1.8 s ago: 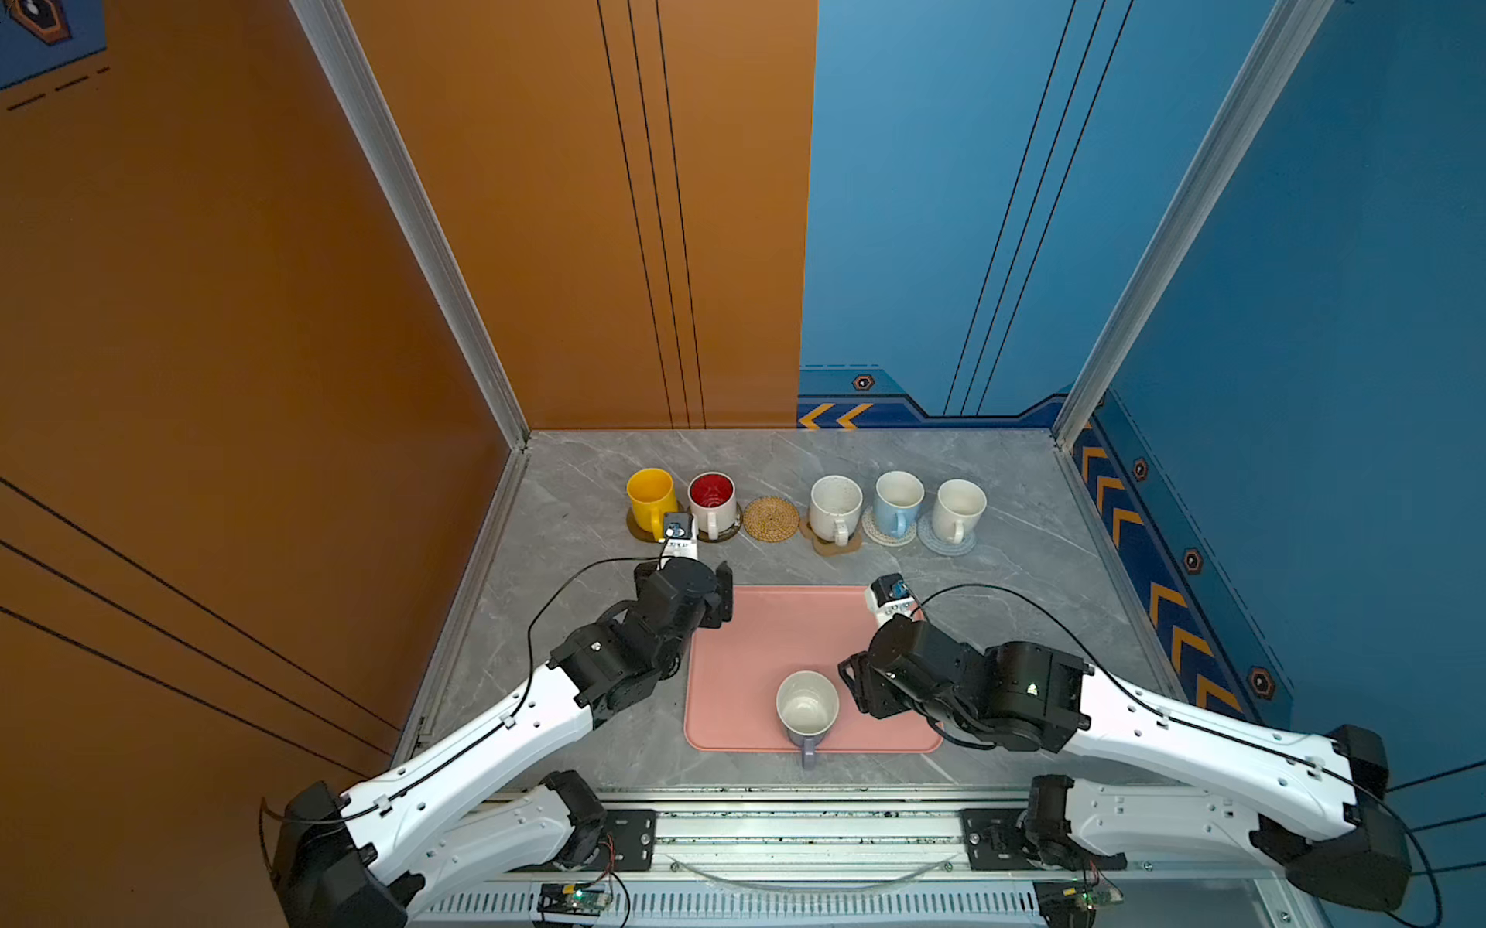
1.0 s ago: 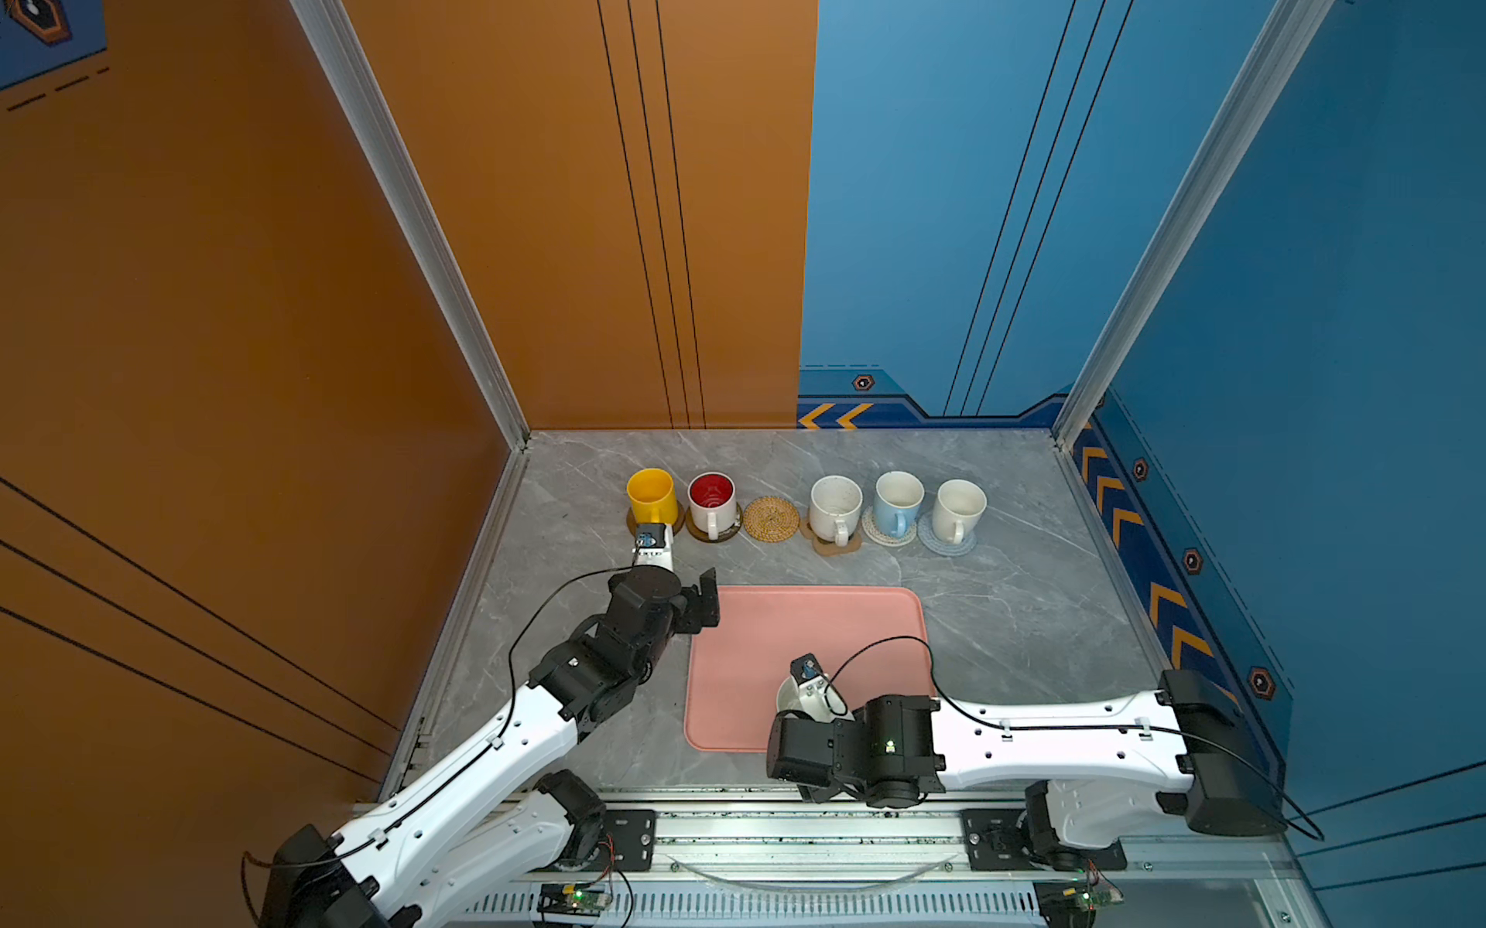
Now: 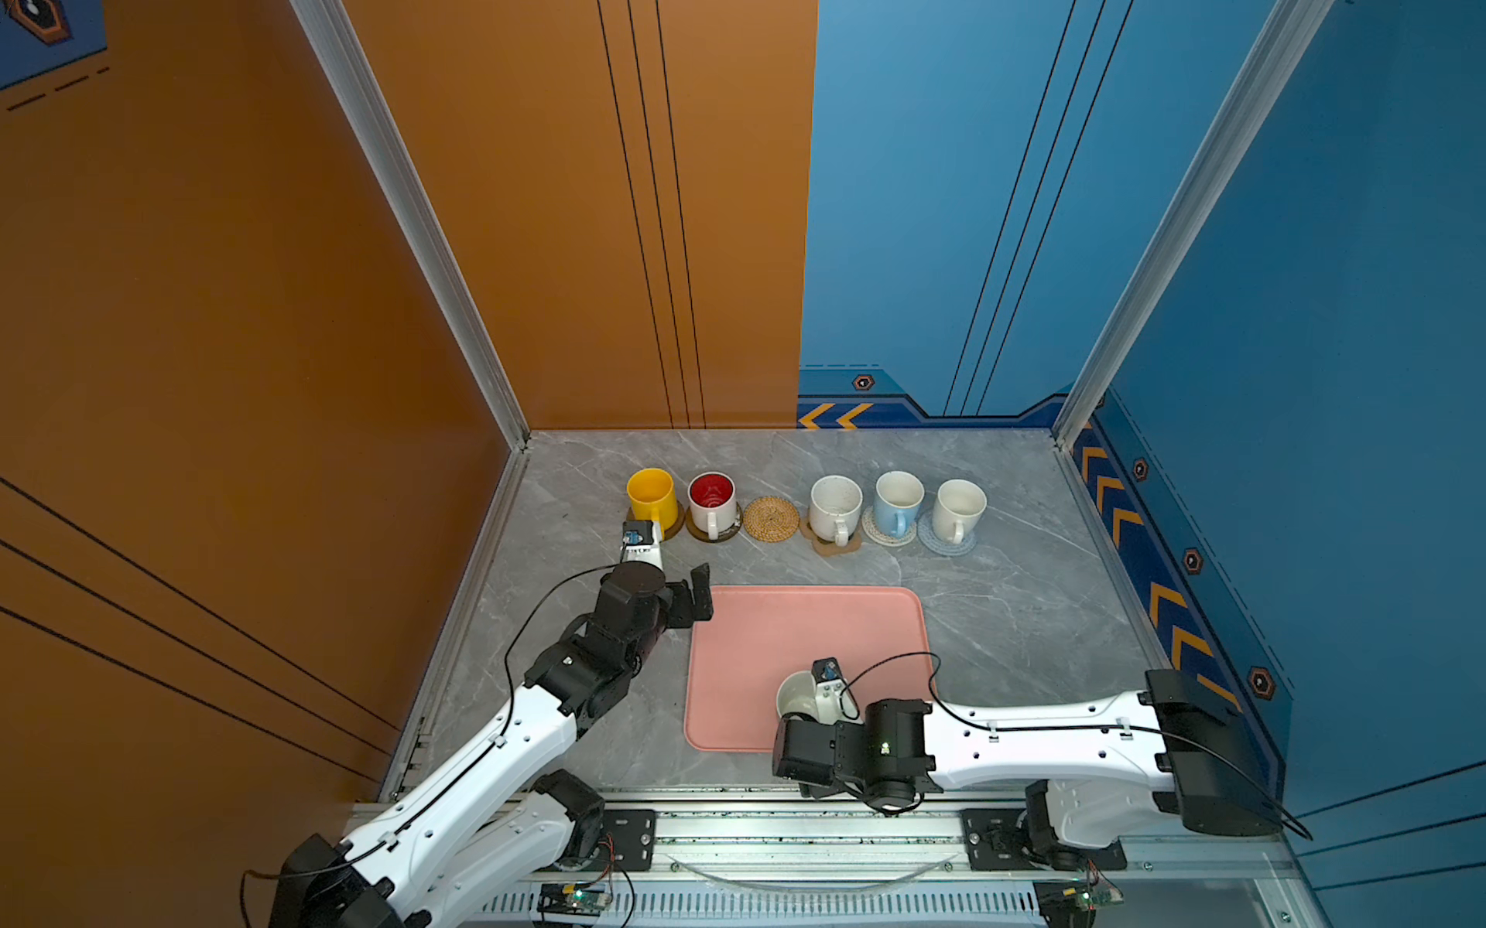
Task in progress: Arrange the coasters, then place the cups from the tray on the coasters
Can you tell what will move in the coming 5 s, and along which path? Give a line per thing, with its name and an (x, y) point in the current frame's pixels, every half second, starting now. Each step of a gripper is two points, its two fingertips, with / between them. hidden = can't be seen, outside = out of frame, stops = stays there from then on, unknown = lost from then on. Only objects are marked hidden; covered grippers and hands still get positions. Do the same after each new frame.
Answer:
lavender mug with white interior: (806, 710) (806, 710) (806, 710) (806, 710) (807, 707) (809, 702) (811, 695) (813, 680) (813, 657) (808, 622) (805, 603)
robot's right gripper: (804, 761)/(853, 749) (804, 750)/(846, 745) (802, 747)/(841, 743) (803, 753)/(837, 748) (803, 747)/(825, 744) (811, 745)/(817, 744) (815, 742)/(822, 741) (820, 727)/(826, 725) (821, 699)/(827, 698) (818, 675)/(824, 673) (815, 654)/(821, 653)

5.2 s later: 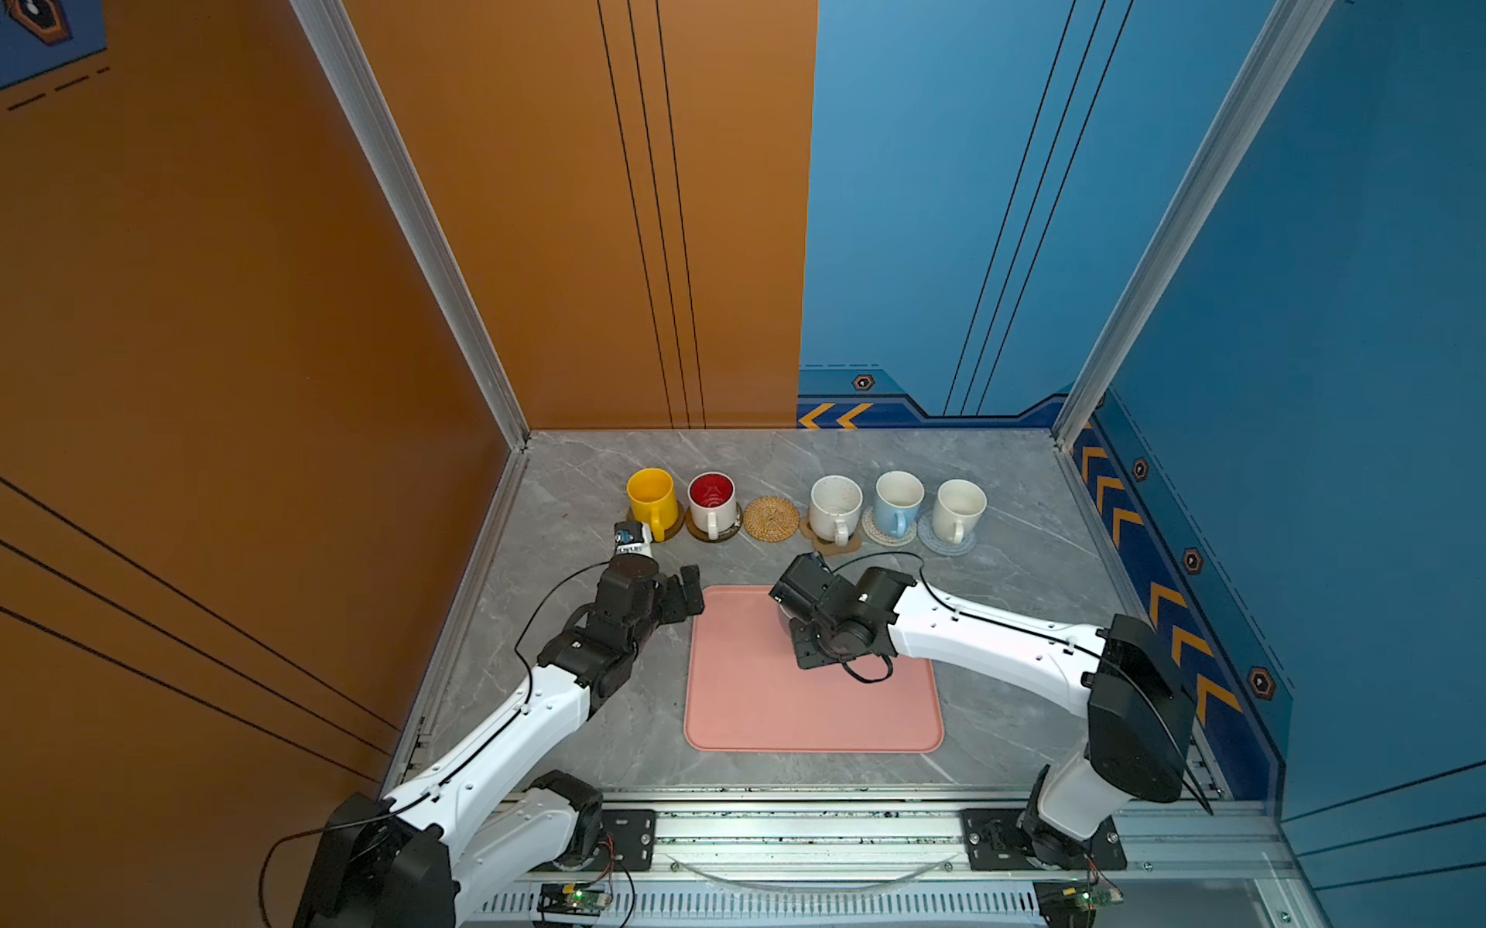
lavender mug with white interior: (803, 594) (794, 563) (785, 534) (778, 515) (775, 507) stops
robot's right gripper: (813, 645)/(818, 644) (809, 612)/(815, 611) (795, 583)/(801, 582) (784, 562)/(789, 561) (778, 548)/(783, 547) (775, 540)/(780, 539) stops

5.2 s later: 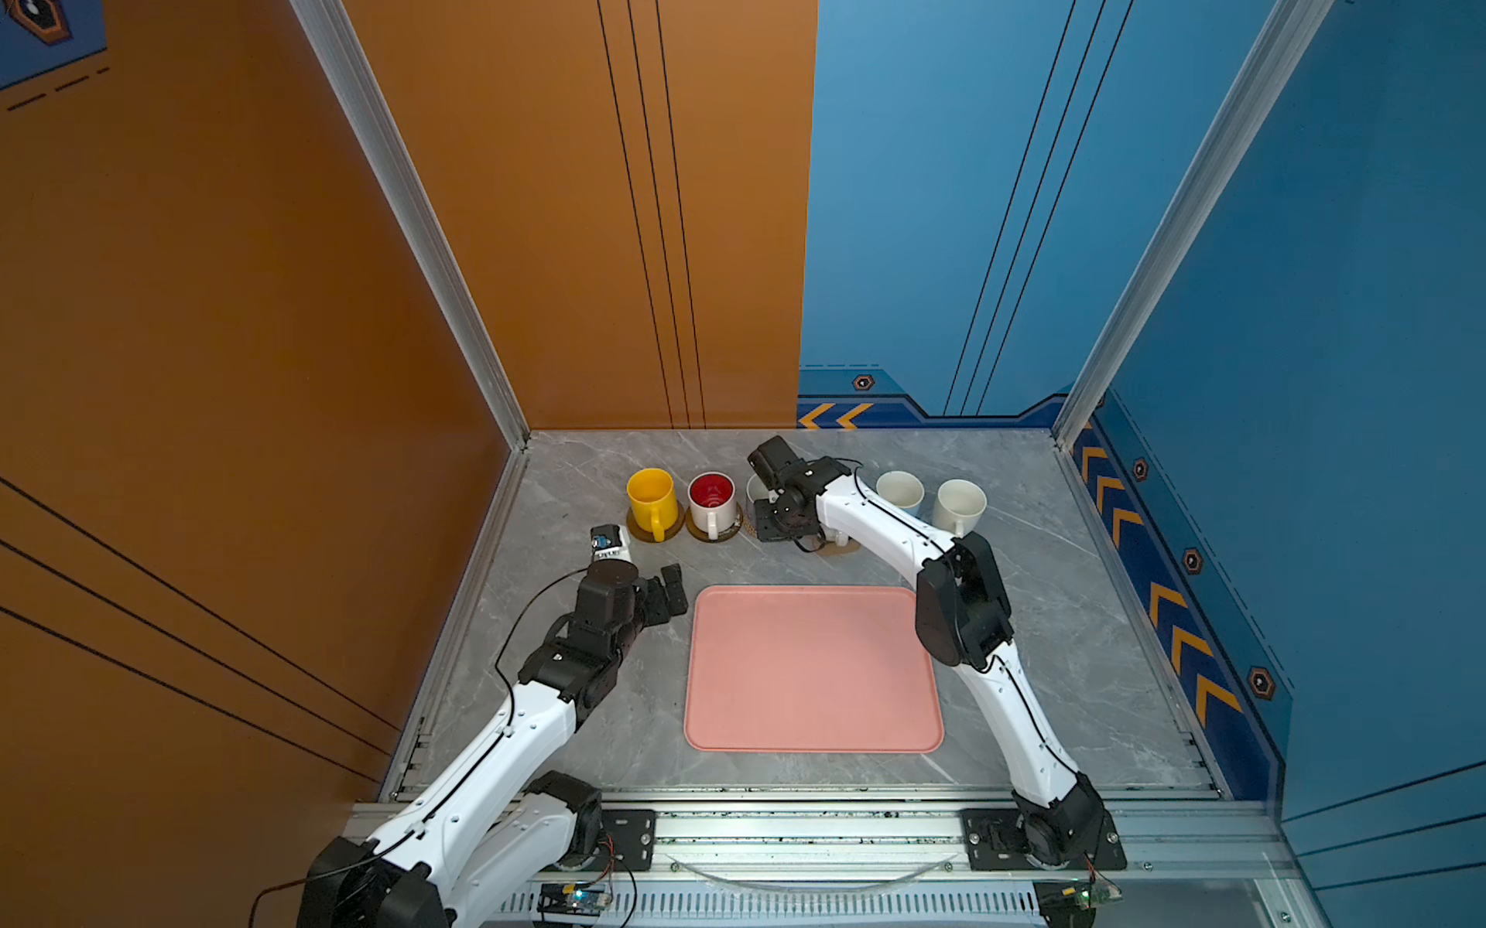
robot's right gripper: (772, 529)/(777, 529) (775, 531)/(780, 530) (774, 530)/(781, 530) (771, 526)/(783, 525) (767, 526)/(787, 525) (767, 536)/(794, 534) (761, 534)/(796, 531) (758, 547)/(801, 541) (756, 561)/(811, 549) (773, 567)/(827, 554) (818, 552)/(874, 542)

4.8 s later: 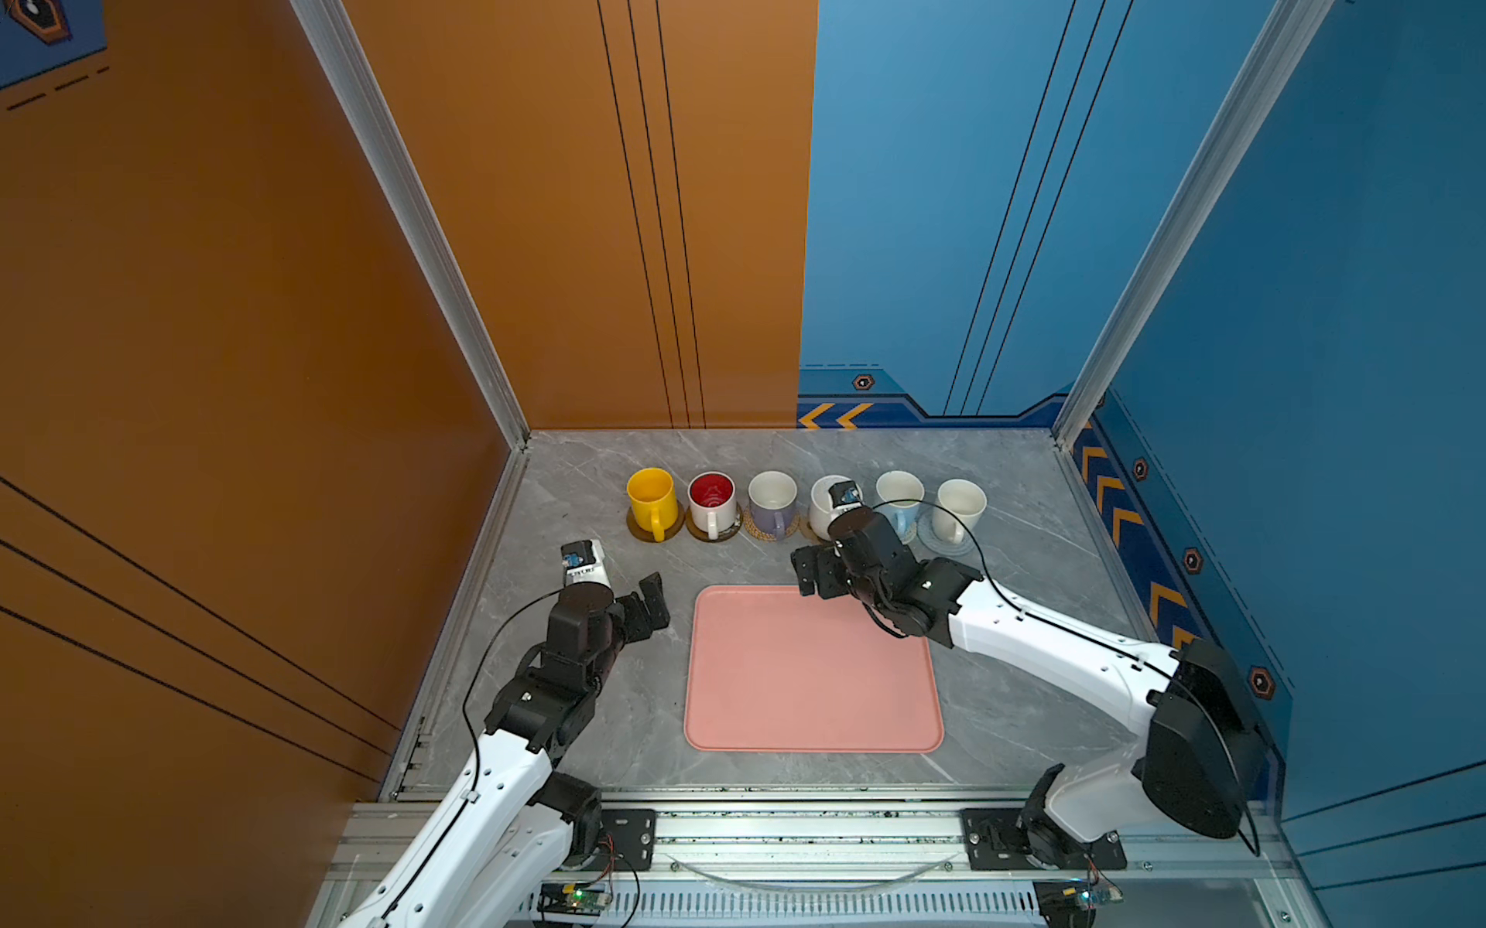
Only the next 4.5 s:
robot's left gripper: (600, 592)/(658, 578) (590, 596)/(649, 580) (569, 596)/(631, 580) (559, 585)/(623, 575) (564, 584)/(623, 580) (573, 563)/(630, 562) stops
robot's right gripper: (796, 557)/(851, 545) (854, 560)/(916, 549) (961, 538)/(1028, 550) (996, 555)/(1059, 574) (974, 563)/(1033, 576) (971, 551)/(1028, 561) stops

